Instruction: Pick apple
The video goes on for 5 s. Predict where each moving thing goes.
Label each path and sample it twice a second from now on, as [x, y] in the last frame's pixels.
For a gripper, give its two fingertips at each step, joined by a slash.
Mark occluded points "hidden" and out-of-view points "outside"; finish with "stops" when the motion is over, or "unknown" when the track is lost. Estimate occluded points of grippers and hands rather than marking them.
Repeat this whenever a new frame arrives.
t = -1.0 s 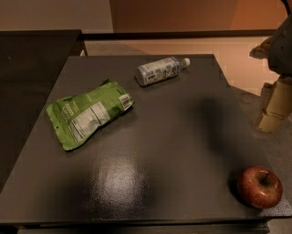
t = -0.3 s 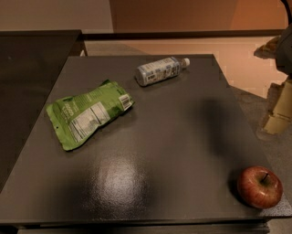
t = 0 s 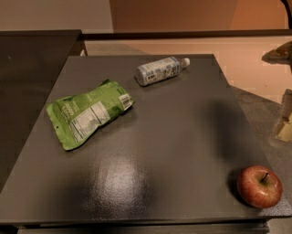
red apple: [260, 187] [260, 187] [260, 187] [260, 187] [260, 187] [260, 187] [260, 184] [260, 182] [259, 170] [254, 141] [250, 109]
robot gripper: [263, 58]/[273, 144] [263, 74]/[287, 162] [255, 90]/[290, 181] [244, 106]/[290, 208] [235, 123]/[288, 226] [233, 136]/[284, 229] [237, 146]/[275, 218] [241, 156]/[266, 208] [242, 149]/[261, 192] [239, 121]/[253, 162] [237, 88]/[247, 128]

